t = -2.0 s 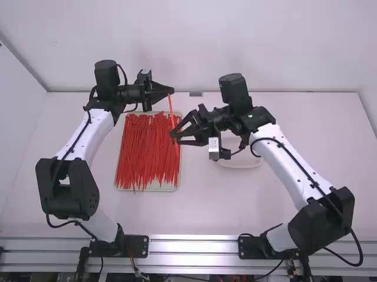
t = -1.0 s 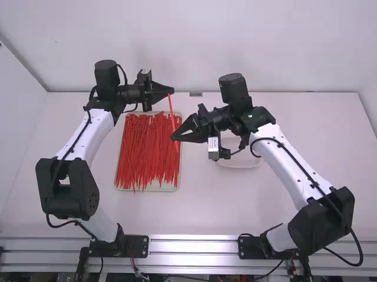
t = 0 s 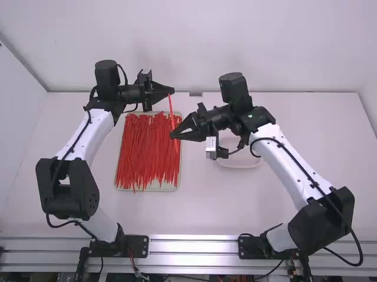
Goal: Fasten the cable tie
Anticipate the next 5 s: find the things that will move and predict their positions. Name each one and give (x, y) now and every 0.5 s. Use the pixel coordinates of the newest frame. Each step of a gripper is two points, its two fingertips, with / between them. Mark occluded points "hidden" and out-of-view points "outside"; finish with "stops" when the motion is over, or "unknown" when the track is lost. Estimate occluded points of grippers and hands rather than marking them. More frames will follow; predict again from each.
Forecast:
red cable tie: (173, 122) (173, 118) (172, 113) (171, 101) (170, 93) (171, 98) stops
robot's left gripper: (175, 90)/(175, 90) (175, 90)/(175, 90) (175, 88)/(175, 88) (175, 84)/(175, 84) (174, 78)/(174, 78) (175, 86)/(175, 86) stops
robot's right gripper: (171, 136)/(171, 136) (170, 133)/(170, 133) (168, 125)/(168, 125) (171, 115)/(171, 115) (173, 104)/(173, 104) (173, 103)/(173, 103) (166, 109)/(166, 109) (167, 106)/(167, 106) (167, 104)/(167, 104) stops

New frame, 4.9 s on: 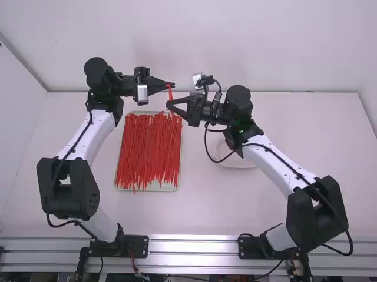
red cable tie: (171, 99) (172, 99) (172, 99) (172, 99) (173, 99) (174, 100) (174, 101) (175, 101) (176, 101) (177, 101) (178, 104)
robot's left gripper: (175, 85)/(175, 85) (177, 85)/(177, 85) (179, 83)/(179, 83) (179, 84)/(179, 84) (179, 84)/(179, 84) (179, 84)/(179, 84) (180, 89)/(180, 89) (180, 92)/(180, 92) (182, 95)/(182, 95) (183, 96)/(183, 96) (184, 98)/(184, 98)
robot's right gripper: (168, 102)/(168, 102) (168, 102)/(168, 102) (167, 103)/(167, 103) (168, 104)/(168, 104) (170, 103)/(170, 103) (170, 103)/(170, 103) (171, 103)/(171, 103) (170, 101)/(170, 101) (172, 100)/(172, 100) (174, 99)/(174, 99) (176, 102)/(177, 99)

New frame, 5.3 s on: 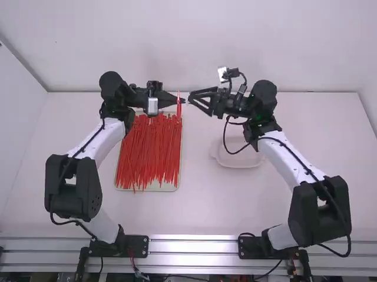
red cable tie: (179, 107) (182, 109) (185, 111) (187, 113) (187, 113) (188, 114) (188, 115) (188, 116) (188, 118) (188, 120) (187, 122)
robot's left gripper: (185, 101)/(185, 101) (189, 104)/(189, 104) (193, 107)/(193, 107) (193, 107)/(193, 107) (195, 108)/(195, 108) (195, 109)/(195, 109) (195, 110)/(195, 110) (195, 113)/(195, 113) (195, 119)/(195, 119) (194, 127)/(194, 127) (189, 138)/(189, 138)
robot's right gripper: (188, 97)/(191, 93) (188, 98)/(190, 91) (182, 100)/(183, 96) (183, 99)/(183, 97) (183, 98)/(183, 98) (183, 99)/(183, 99) (184, 98)/(184, 98) stops

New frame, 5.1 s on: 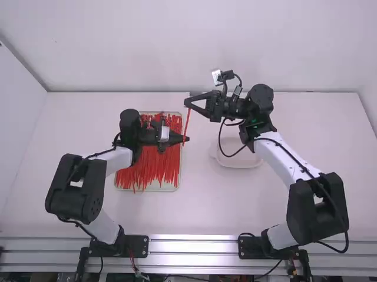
red cable tie: (187, 123) (186, 124) (186, 123) (184, 112) (184, 103) (187, 102) (188, 101) (210, 95) (231, 101) (240, 118) (238, 129)
robot's left gripper: (189, 139)/(189, 139) (189, 141)/(189, 141) (188, 145)/(188, 145) (188, 134)/(188, 134) (189, 125)/(189, 125) (193, 127)/(193, 127) (193, 120)/(193, 128) (191, 107)/(193, 133) (185, 118)/(188, 137) (178, 122)/(187, 136) (181, 125)/(188, 141)
robot's right gripper: (186, 99)/(186, 99) (186, 98)/(186, 98) (206, 91)/(210, 87) (204, 103)/(209, 98) (185, 116)/(189, 108) (181, 114)/(183, 110) (181, 113)/(181, 113) (203, 101)/(203, 101) (232, 111)/(232, 111) (238, 126)/(238, 126) (234, 138)/(234, 138)

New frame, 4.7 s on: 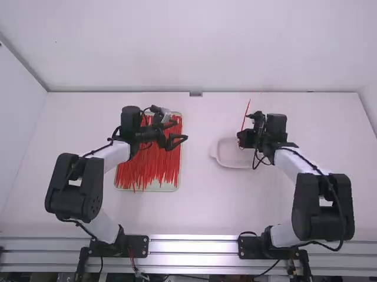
red cable tie: (243, 125) (235, 131) (240, 132) (236, 145) (235, 150) stops
robot's left gripper: (178, 123)/(187, 137) (181, 125)/(188, 142) (182, 126)/(188, 142) (181, 126)/(188, 142) (171, 124)/(180, 139) (165, 127)/(177, 141) (160, 128)/(172, 140) (151, 148)/(162, 154) (141, 168)/(146, 170) (130, 169)/(130, 169) (125, 163)/(125, 163)
robot's right gripper: (238, 133)/(238, 133) (232, 139)/(232, 139) (236, 139)/(236, 139) (225, 138)/(246, 139) (227, 140)/(250, 143) (221, 140)/(245, 140) (239, 132)/(261, 132) (266, 141)/(281, 142) (266, 164)/(271, 164) (270, 164)/(270, 164) (273, 161)/(273, 161)

